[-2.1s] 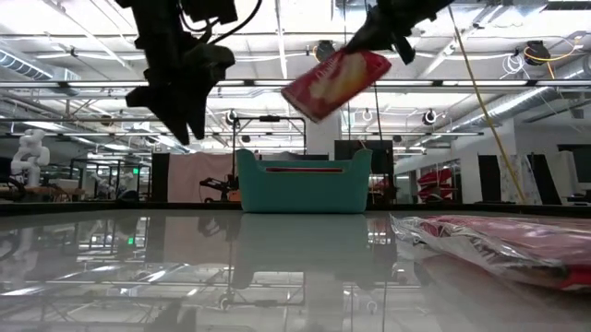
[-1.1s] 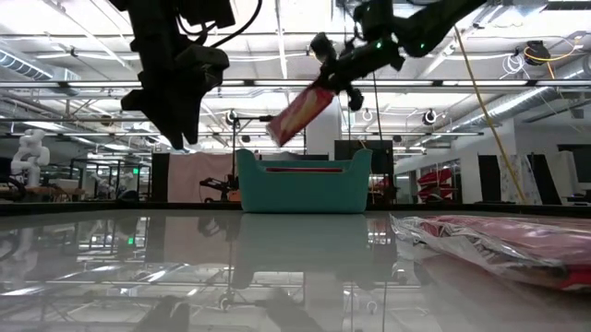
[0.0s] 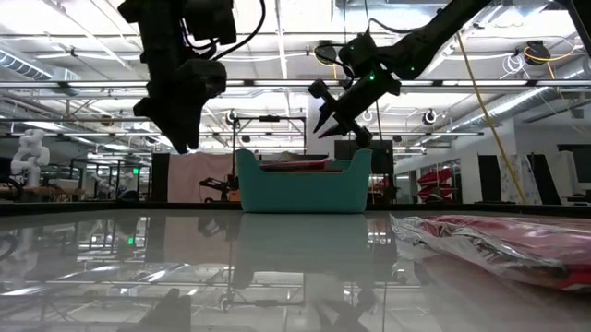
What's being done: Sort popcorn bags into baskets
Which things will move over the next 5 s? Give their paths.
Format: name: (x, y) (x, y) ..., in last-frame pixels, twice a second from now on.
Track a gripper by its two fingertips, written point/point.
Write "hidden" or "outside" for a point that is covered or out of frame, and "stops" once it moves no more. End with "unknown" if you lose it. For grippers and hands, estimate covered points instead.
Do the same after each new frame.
red popcorn bag: hidden hidden hidden hidden hidden (28, 183) (211, 125) (236, 71) (261, 27) (287, 22) (312, 6)
robot's left gripper: (184, 152)/(194, 148) (98, 159)/(102, 152) outside outside outside outside (166, 86)/(166, 86) (214, 31)/(214, 31) (222, 10)/(222, 10) (239, 13)/(239, 12) (204, 41)/(209, 34)
robot's right gripper: (315, 133)/(318, 137) (312, 111)/(320, 120) (328, 94)/(335, 103) (330, 80)/(336, 90) (327, 75)/(334, 86) (326, 74)/(333, 85) (314, 38)/(321, 54) (305, 9)/(311, 31) (296, 19)/(305, 41) (298, 8)/(299, 9) outside

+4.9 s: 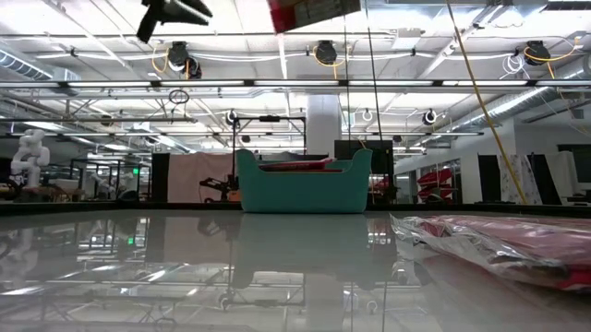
red popcorn bag: (314, 6) (302, 3) (322, 14) (327, 16) (324, 19) (311, 32) (314, 30) (307, 33) (300, 37) (296, 47) (297, 67)
robot's left gripper: (212, 25)/(216, 18) (213, 29)/(216, 19) (252, 26)/outside (305, 35)/(304, 11) (314, 23)/(314, 20) (304, 35)/(304, 32) (322, 24)/(322, 20) (318, 19)/(319, 14) (310, 31)/(311, 27) (310, 33)/(311, 26) (268, 85)/(283, 50)
robot's right gripper: outside outside (336, 6)/(336, 5) (332, 8)/(332, 7) (328, 21)/(328, 14) (359, 31)/(357, 43) outside (352, 2)/(354, 36) (342, 6)/(340, 43) (339, 26)/(337, 40) (333, 51)/(333, 51)

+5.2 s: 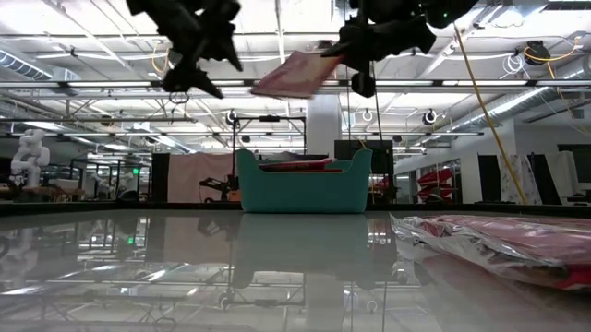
red popcorn bag: (297, 75) (297, 92) (298, 127) (300, 140) (302, 148) (304, 154) (304, 157) (304, 161) stops
red popcorn bag: (513, 247) (513, 247) (513, 247) (513, 247) (513, 247) (513, 247) (513, 247) (513, 247) (524, 248) (550, 246) (519, 198)
robot's left gripper: (225, 98)/(244, 71) (214, 91)/(226, 75) (215, 92)/(227, 78) (216, 94)/(227, 80) (216, 94)/(227, 80) (244, 76)/(253, 57) (333, 23)/outside (382, 142)/(407, 80) (444, 185)/(483, 140) (489, 252)/(513, 245) (447, 174)/(448, 174)
robot's right gripper: (325, 58)/(325, 58) (315, 79)/(315, 79) (308, 114)/(308, 114) (315, 128)/(315, 128) (314, 128)/(322, 138) (333, 93)/(344, 106) (402, 41)/(410, 60) (432, 5)/(435, 29) (433, 32)/(437, 54) (425, 37)/(430, 61) (416, 36)/(422, 59)

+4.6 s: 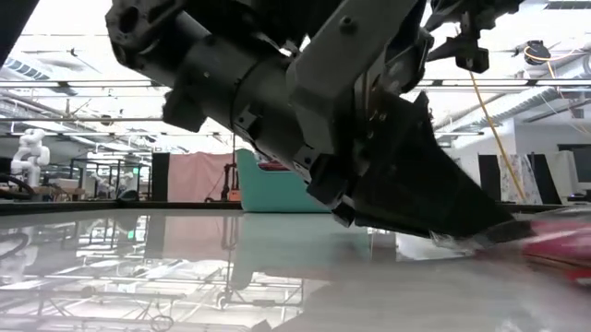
red popcorn bag: (556, 245) (510, 186) (411, 122) (344, 95) (324, 121) (304, 148) (300, 156) stops
robot's left gripper: (484, 261)/(492, 260) (429, 145)/(430, 145) (347, 62)/(347, 62) (298, 74)/(298, 74) (276, 110)/(276, 110) (276, 131)/(277, 131) (268, 137)/(271, 136) (269, 73)/(269, 73) (245, 30)/(245, 29) (214, 55)/(214, 55) (187, 81)/(187, 80)
robot's right gripper: (420, 36)/(425, 59) (415, 37)/(422, 60) (407, 35)/(415, 56) (401, 23)/(407, 45) (399, 30)/(407, 50) (397, 27)/(404, 47) (389, 21)/(395, 39) (389, 22)/(390, 24) (397, 5)/(397, 5) (393, 32)/(393, 32) (406, 98)/(406, 98)

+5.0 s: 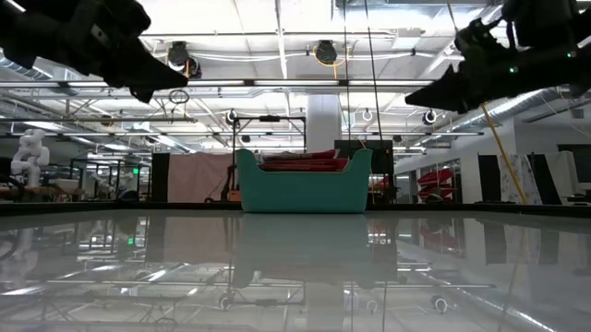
robot's left gripper: (187, 81)/(187, 80) (169, 98)/(169, 98) (149, 93)/(149, 93) (149, 86)/(149, 86) (137, 78)/(137, 78) (143, 79)/(142, 79) (145, 87)/(145, 87) stops
robot's right gripper: (406, 98)/(406, 98) (414, 93)/(414, 93) (430, 97)/(430, 97) (443, 106)/(443, 106) (461, 85)/(461, 85) (472, 87)/(472, 87) (464, 98)/(464, 98) stops

